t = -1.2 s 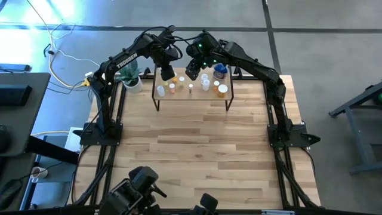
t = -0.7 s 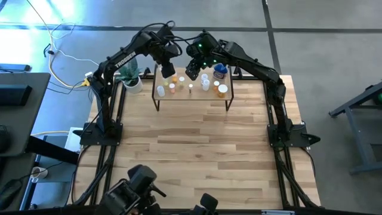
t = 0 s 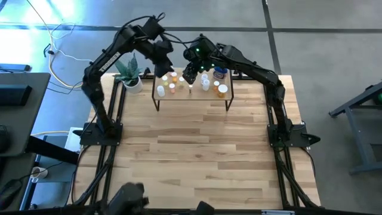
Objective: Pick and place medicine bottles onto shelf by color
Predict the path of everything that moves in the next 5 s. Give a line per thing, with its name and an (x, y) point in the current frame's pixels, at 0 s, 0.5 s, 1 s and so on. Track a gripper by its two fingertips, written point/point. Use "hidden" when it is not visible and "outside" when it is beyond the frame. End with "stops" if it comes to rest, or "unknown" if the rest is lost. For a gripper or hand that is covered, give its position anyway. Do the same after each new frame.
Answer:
robot's left gripper: (172, 65)/(174, 71) (167, 84)/(167, 90) (153, 101)/(154, 108) (138, 105)/(138, 111) (144, 107)/(144, 114) (150, 113)/(150, 119) stops
robot's right gripper: (184, 72)/(188, 67) (183, 67)/(187, 62) (178, 60)/(182, 54) (177, 58)/(181, 53) (196, 61)/(201, 55) (215, 69)/(220, 62) (260, 70)/(264, 62) (252, 91)/(254, 85) (250, 101)/(252, 96) (241, 108)/(243, 104) (240, 110)/(242, 106)

